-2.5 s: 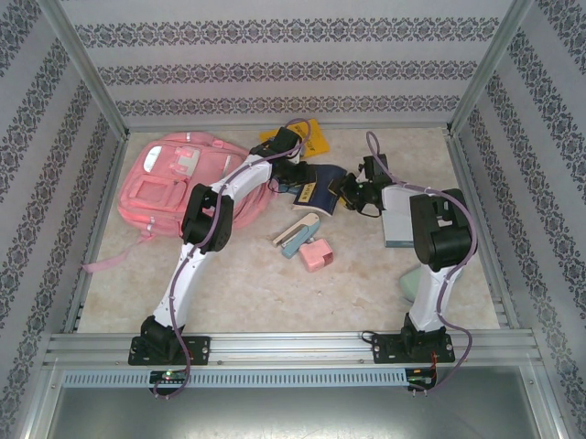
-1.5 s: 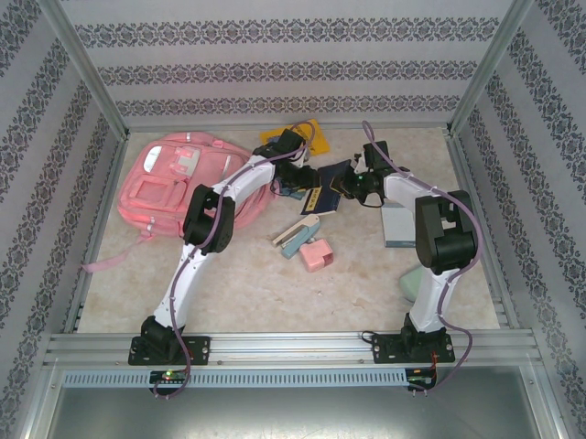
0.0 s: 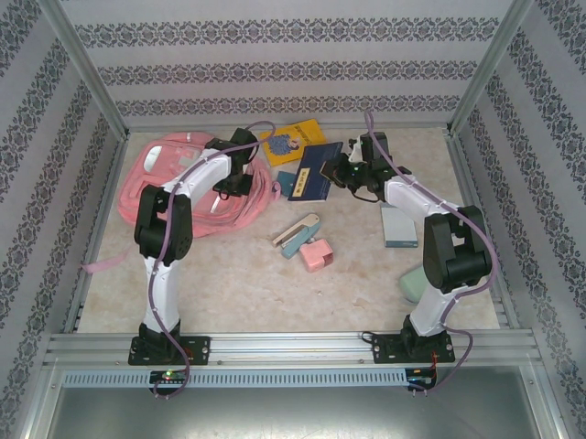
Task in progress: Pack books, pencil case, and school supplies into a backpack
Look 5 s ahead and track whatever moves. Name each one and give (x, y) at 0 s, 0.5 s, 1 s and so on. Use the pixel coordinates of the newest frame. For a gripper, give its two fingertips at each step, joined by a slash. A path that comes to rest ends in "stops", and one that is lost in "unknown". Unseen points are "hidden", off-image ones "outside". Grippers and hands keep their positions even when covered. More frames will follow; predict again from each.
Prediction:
pink backpack: (196, 185) (206, 179) (215, 173) (219, 170) (222, 170) (222, 170) (213, 174) (200, 186) (203, 188) stops
navy blue book: (315, 172) (285, 163) (261, 156) hidden hidden hidden hidden hidden hidden hidden hidden
yellow book: (294, 142) (294, 142) (294, 142) (294, 142) (294, 142) (294, 142) (294, 142) (294, 142) (294, 142) (294, 142) (320, 151)
small teal wallet: (293, 186) (303, 185) (311, 185) stops
robot's left gripper: (238, 192)/(238, 192) (228, 158)/(228, 158) (214, 140)/(214, 140) (217, 134)/(217, 134) (217, 134)/(217, 134) (218, 135)/(218, 135) (212, 140)/(213, 139) (209, 168)/(211, 168) (216, 170)/(216, 170) (226, 175)/(226, 175) (224, 174)/(225, 174)
robot's right gripper: (322, 171)/(323, 172) (299, 157)/(300, 158) (255, 156)/(256, 158) (218, 162)/(219, 163) (212, 174)/(219, 180) (228, 175)/(230, 177) (227, 181)/(230, 184) (287, 156)/(293, 159) (307, 154)/(307, 154) (309, 135)/(309, 135) (337, 152)/(337, 152)

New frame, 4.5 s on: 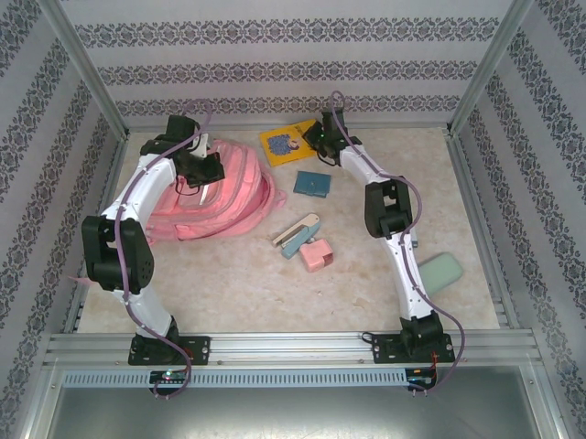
pink backpack: (206, 191) (206, 191) (199, 193) (197, 192) (197, 191) (196, 190) (194, 191) stops
yellow book: (294, 142) (320, 151) (340, 172) (341, 180) (337, 185) (334, 189) (328, 189) (322, 187) (322, 187) (320, 187) (317, 184)
small teal wallet: (312, 184) (314, 186) (315, 192) (311, 197) (306, 201) (301, 205) (296, 214) (291, 224) stops
blue and cream stapler: (298, 235) (298, 235) (298, 235) (298, 235) (298, 236) (298, 236) (299, 242) (300, 251) stops
pink pencil sharpener: (316, 255) (316, 255) (316, 255) (316, 255) (316, 255) (317, 255) (320, 262) (324, 270) stops
robot's left gripper: (226, 175)/(226, 175) (224, 174)/(225, 174) (231, 175)/(241, 172) (259, 176)/(269, 174) (293, 178)/(302, 176) (301, 186)/(311, 182) (295, 208)/(305, 205) (300, 190)/(310, 186) (300, 193)/(309, 189) (300, 193)/(308, 187) (305, 182)/(310, 175)
robot's right gripper: (308, 134)/(309, 135) (336, 151)/(336, 152) (362, 188)/(362, 189) (317, 203)/(317, 203) (347, 183)/(352, 186) (351, 189)/(362, 194) (343, 195)/(353, 200) (336, 195)/(347, 200) (338, 190)/(348, 194) (331, 189)/(340, 193) (328, 190)/(336, 195)

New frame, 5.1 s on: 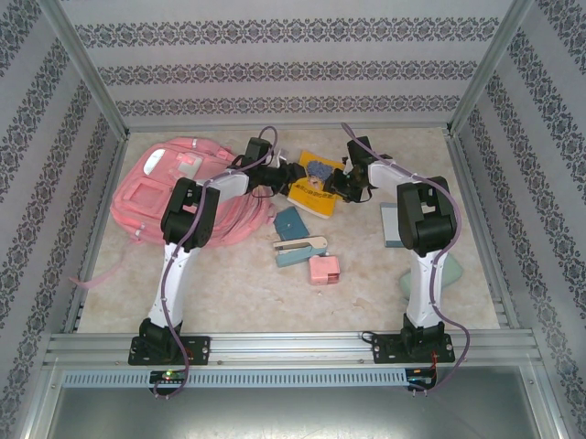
pink backpack: (190, 192) (190, 192) (190, 192) (190, 192) (190, 192) (190, 192) (193, 192) (203, 191) (200, 190) stops
yellow book: (316, 184) (315, 186) (320, 158) (320, 149) (320, 160) (313, 167) (303, 170) (287, 171) (294, 173) (301, 175) (303, 176)
robot's left gripper: (306, 185)/(311, 177) (305, 186)/(307, 184) (311, 160)/(312, 158) (311, 154)/(312, 152) (276, 160)/(285, 155) (229, 199)/(244, 202) (235, 200)/(236, 200) (218, 146)/(218, 146) (215, 150)/(227, 149) (239, 188)/(252, 191) (239, 199)/(241, 199)
robot's right gripper: (326, 191)/(334, 196) (325, 191)/(334, 197) (336, 163)/(343, 178) (333, 151)/(333, 152) (333, 157)/(333, 160) (325, 165)/(325, 168) (318, 165)/(318, 168) (294, 165)/(295, 168) (289, 171)/(290, 174) (317, 173)/(318, 176) (317, 173)/(318, 176)

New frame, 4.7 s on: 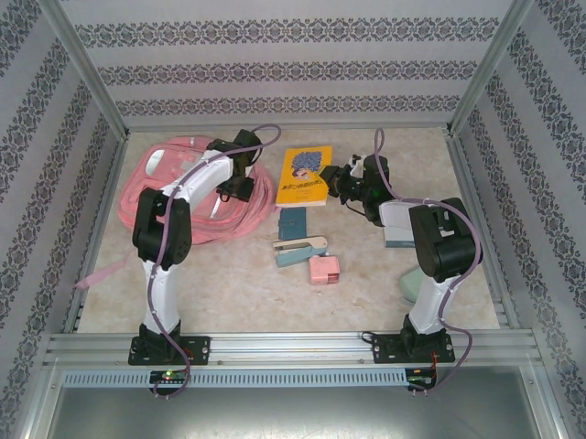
pink backpack: (196, 189) (196, 189) (202, 186) (210, 181) (218, 177) (220, 176) (220, 176) (218, 178) (215, 180) (214, 183) (213, 186)
grey notepad with blue ends: (399, 225) (399, 225) (399, 225) (399, 225) (399, 225) (399, 225) (399, 225) (395, 224) (389, 223) (372, 219) (347, 213)
robot's left gripper: (234, 193)/(247, 197) (239, 196)/(239, 196) (208, 149)/(209, 149) (216, 142)/(217, 142) (219, 141)/(219, 141) (220, 142)/(220, 142) (225, 147)/(225, 146) (224, 150)/(224, 150) (224, 153)/(224, 152) (225, 156)/(227, 156) (249, 162)/(260, 160)
robot's right gripper: (317, 173)/(318, 176) (315, 173)/(316, 176) (292, 171)/(293, 174) (239, 168)/(241, 171) (203, 178)/(208, 183) (227, 177)/(235, 184) (297, 173)/(305, 180) (380, 219)/(389, 226) (381, 222)/(389, 227) (341, 196)/(349, 201) (340, 191)/(350, 196)

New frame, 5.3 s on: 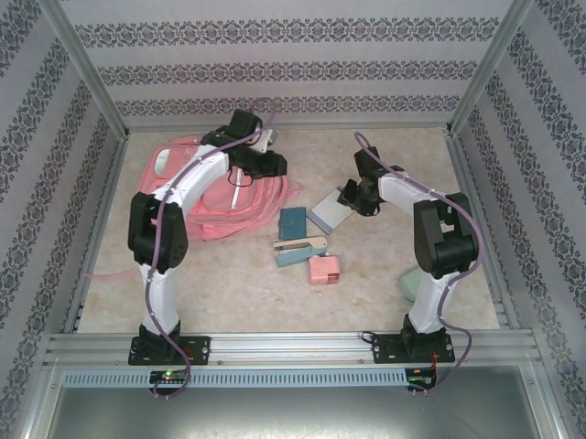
robot's left gripper: (279, 172)/(289, 171) (287, 178)/(296, 177) (288, 180)/(297, 179) (314, 187)/(323, 186) (314, 194)/(323, 194) (311, 189)/(321, 188) (306, 193)/(316, 193) (312, 198)/(319, 195) (316, 193)/(322, 189) (317, 190)/(323, 185) (321, 186)/(326, 181)
robot's right gripper: (343, 202)/(353, 208) (338, 195)/(349, 202) (329, 170)/(340, 177) (346, 210)/(358, 218) (339, 214)/(350, 223) (343, 207)/(351, 213) (342, 206)/(351, 212) (346, 204)/(355, 210) (349, 203)/(358, 209) stops

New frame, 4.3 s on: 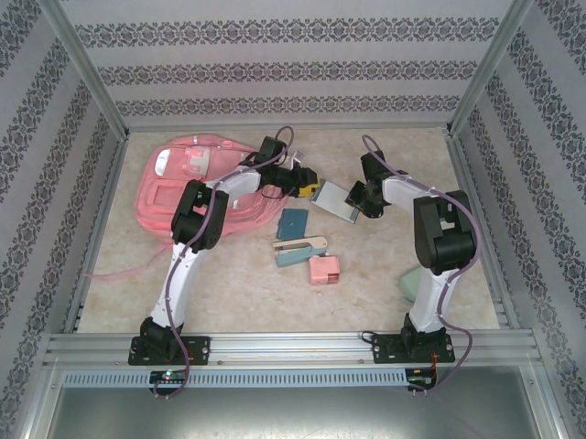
grey notepad with blue ends: (336, 201) (337, 200) (337, 198) (336, 201) (331, 208) (330, 208) (330, 208) (327, 204) (323, 197) (323, 198) (322, 182)
robot's left gripper: (319, 190)/(324, 185) (320, 189)/(326, 184) (323, 179)/(326, 174) (318, 195)/(324, 193) (310, 202)/(321, 201) (305, 201)/(317, 200) (306, 202)/(318, 202) (306, 205)/(318, 203) (313, 191)/(319, 184) (316, 193)/(318, 191) (316, 177)/(318, 174)
robot's right gripper: (350, 203)/(358, 209) (350, 203)/(359, 209) (350, 202)/(359, 208) (350, 204)/(359, 210) (346, 204)/(355, 210) (347, 206)/(354, 210) (349, 207)/(358, 212) (341, 204)/(349, 208) (338, 199)/(346, 204) (336, 199)/(347, 206) (341, 182)/(352, 198)

